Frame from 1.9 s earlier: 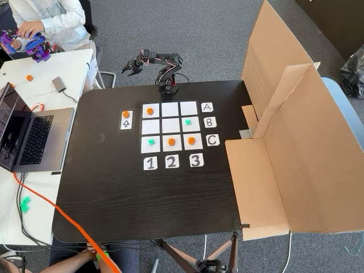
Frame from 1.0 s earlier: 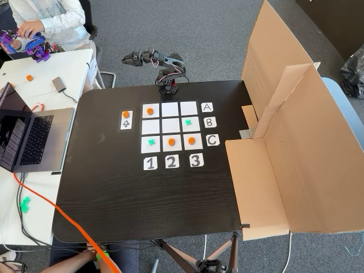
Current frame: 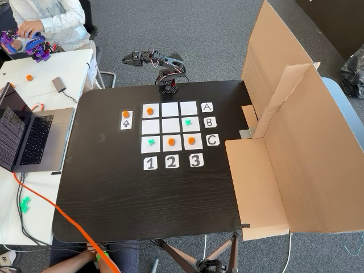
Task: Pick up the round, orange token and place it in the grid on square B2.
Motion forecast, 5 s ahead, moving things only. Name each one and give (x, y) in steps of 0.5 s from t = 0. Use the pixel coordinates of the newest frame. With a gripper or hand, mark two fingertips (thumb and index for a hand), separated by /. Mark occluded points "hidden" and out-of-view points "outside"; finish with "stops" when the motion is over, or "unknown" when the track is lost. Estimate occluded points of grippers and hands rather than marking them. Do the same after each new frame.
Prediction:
round orange token: (126, 114) (126, 114) (126, 114) (126, 114) (126, 114) (126, 114) (126, 114) (125, 114) (124, 113) (120, 108) (115, 100)
black robot gripper: (122, 60)/(122, 62) (121, 72)/(127, 75) (121, 85)/(131, 85) (118, 97)/(128, 93) (114, 109)/(129, 102) (116, 117)/(129, 110) (118, 121)/(129, 114) (119, 119)/(128, 114) (120, 116)/(127, 112) (117, 111)/(123, 107) (111, 102)/(117, 99)
human hand on the left: (13, 46)/(5, 49) (13, 45)/(7, 50) (9, 47)/(4, 53) (6, 50)/(2, 59) (5, 55)/(3, 68) (6, 59)/(5, 72) (6, 60)/(6, 74) (6, 60)/(6, 73) (5, 58)/(5, 71) (2, 54)/(2, 66) (1, 50)/(1, 61)
human hand on the right: (23, 31)/(18, 35) (17, 29)/(11, 33) (7, 30)/(1, 34) (3, 35)/(0, 39) (2, 40)/(2, 48) (2, 44)/(3, 53) (2, 47)/(4, 55) (2, 46)/(4, 55) (2, 44)/(3, 52) (2, 39)/(1, 47) (2, 35)/(1, 42)

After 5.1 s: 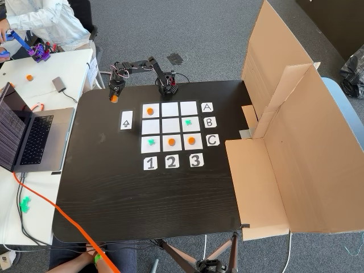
round orange token: (114, 98) (121, 101) (146, 111) (171, 121) stops
black robot gripper: (110, 101)/(117, 97) (118, 103)/(124, 100) (144, 114)/(148, 110) (170, 125)/(172, 121) (169, 126)/(171, 121) (167, 133)/(170, 121) (152, 109)/(154, 103) (136, 86)/(138, 85) (128, 73)/(129, 75) (130, 75)/(132, 77) (130, 75)/(132, 77)
human hand on the left: (1, 49)/(1, 60) (3, 52)/(1, 62) (12, 55)/(14, 66) (20, 59)/(26, 69) (20, 60)/(27, 70) (19, 59)/(25, 69) (18, 56)/(21, 65) (17, 53)/(18, 61) (21, 46)/(19, 52) (30, 35)/(27, 38) (46, 40)/(45, 44)
human hand on the right: (2, 35)/(1, 42) (4, 31)/(3, 38) (10, 38)/(10, 44) (16, 44)/(16, 51) (15, 46)/(15, 52) (14, 43)/(13, 51) (19, 41)/(17, 48) (24, 39)/(22, 46) (29, 36)/(25, 42) (33, 30)/(26, 34) (73, 40)/(71, 47)

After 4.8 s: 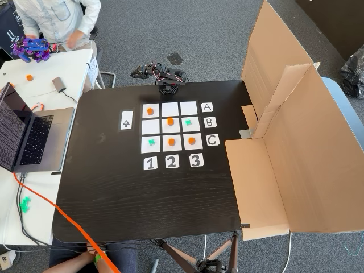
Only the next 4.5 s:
human hand on the left: (34, 38)/(28, 40) (55, 36)/(59, 39) (39, 3)/(41, 1) (34, 2)/(35, 0) stops
human hand on the right: (68, 41)/(68, 48) (78, 39)/(73, 47) (78, 39)/(73, 47) (77, 40)/(71, 47) (78, 40)/(72, 47) (78, 40)/(72, 47) (78, 40)/(72, 47) (78, 40)/(72, 47) (78, 40)/(72, 47) (51, 29)/(51, 38)

